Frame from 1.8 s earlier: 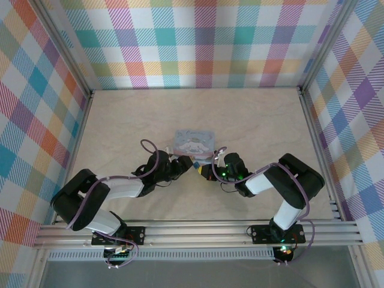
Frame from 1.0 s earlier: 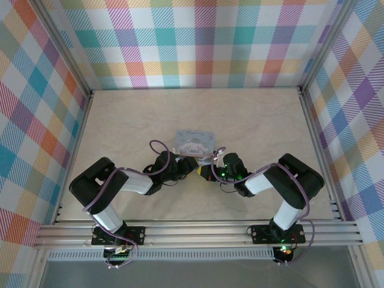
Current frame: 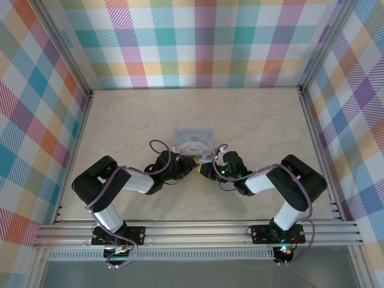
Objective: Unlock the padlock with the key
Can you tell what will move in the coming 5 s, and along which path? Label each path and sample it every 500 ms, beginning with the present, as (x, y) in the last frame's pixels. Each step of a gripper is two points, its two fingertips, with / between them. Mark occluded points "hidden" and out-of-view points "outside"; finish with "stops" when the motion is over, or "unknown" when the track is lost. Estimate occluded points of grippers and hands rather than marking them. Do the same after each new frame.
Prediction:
robot's right gripper: (198, 169)/(198, 169) (198, 168)/(200, 169) (199, 163)/(203, 164) (202, 158)/(215, 158) (210, 152)/(227, 151) (216, 153)/(235, 153) (214, 157)/(233, 152) (208, 167)/(222, 150) (204, 177)/(211, 159) (203, 176)/(207, 164) (201, 174)/(203, 167)

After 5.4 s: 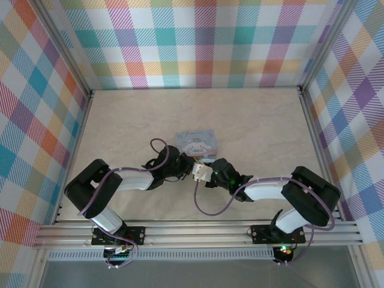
robot's left gripper: (197, 164)/(197, 163) (197, 163)/(197, 163) (196, 163)/(197, 162) (196, 163)/(196, 162) (195, 164)/(196, 161) (194, 165)/(197, 161) (190, 165)/(197, 157) (177, 159)/(187, 150) (166, 161)/(180, 152) (162, 161)/(178, 153) (161, 162)/(176, 154)

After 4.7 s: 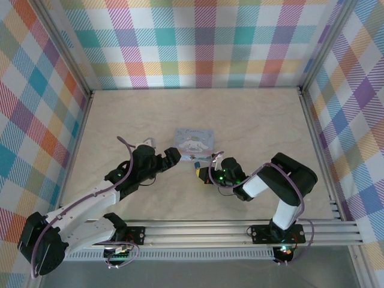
light blue cartoon tin box: (194, 145) (194, 145) (195, 146) (195, 146) (195, 146) (193, 146) (189, 147) stops
small metal key: (198, 170) (197, 171) (193, 172) (189, 170) (189, 170) (189, 169) stops
robot's left gripper: (162, 162)/(177, 153) (158, 164)/(175, 155) (151, 166)/(167, 155) (152, 160)/(168, 149) (161, 154)/(177, 143) (167, 155)/(181, 147) (167, 162)/(180, 153) (162, 167)/(176, 158) (171, 152)/(183, 144) (181, 152)/(192, 146) (182, 150)/(193, 144)
robot's right gripper: (198, 171)/(198, 171) (198, 172)/(198, 172) (198, 173)/(201, 173) (198, 170)/(208, 171) (193, 164)/(206, 165) (195, 158)/(208, 159) (195, 151)/(207, 152) (197, 151)/(208, 151) (199, 158)/(208, 156) (195, 163)/(202, 160) (192, 163)/(198, 160)

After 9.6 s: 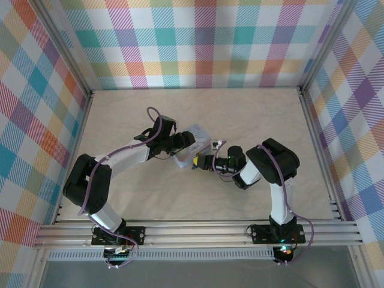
small blue padlock: (196, 164) (196, 165) (197, 165) (198, 165) (200, 164) (201, 161) (203, 157) (208, 153) (216, 160) (225, 166) (229, 177)
small metal key: (193, 169) (194, 170) (194, 170) (195, 170) (197, 168) (199, 166) (201, 161) (205, 157) (214, 165) (224, 172) (227, 183)
robot's left gripper: (183, 147)/(193, 142) (183, 147)/(193, 142) (183, 147)/(193, 142) (183, 147)/(193, 141) (183, 147)/(194, 141) (184, 146)/(194, 141) (184, 146)/(194, 141) (183, 147)/(194, 140) (167, 139)/(181, 134) (147, 141)/(164, 141) (143, 143)/(160, 144)
robot's right gripper: (194, 160)/(198, 159) (195, 160)/(198, 160) (197, 161)/(198, 160) (199, 161)/(199, 161) (202, 158)/(202, 158) (203, 156)/(203, 156) (206, 152)/(207, 152) (211, 149)/(211, 149) (217, 149)/(217, 149) (226, 155)/(226, 155) (232, 175)/(232, 175)

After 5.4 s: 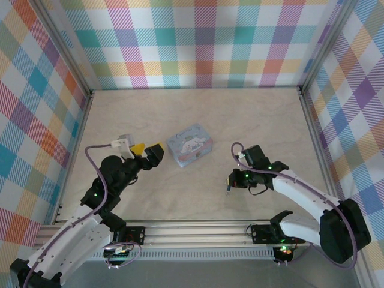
robot's left gripper: (145, 144)/(161, 143) (145, 145)/(162, 143) (146, 145)/(163, 144) (147, 145)/(163, 144) (147, 146)/(164, 144) (145, 144)/(163, 142) (133, 139)/(155, 136) (113, 141)/(136, 135) (113, 146)/(135, 142) (113, 148)/(134, 144) (119, 143)/(140, 140)
robot's right gripper: (230, 182)/(230, 182) (227, 183)/(227, 183) (225, 183)/(225, 183) (223, 183)/(225, 184) (223, 183)/(225, 183) (226, 167)/(233, 168) (239, 145)/(260, 147) (259, 139)/(281, 143) (257, 140)/(278, 142) (258, 134)/(279, 136) (257, 136)/(278, 137)

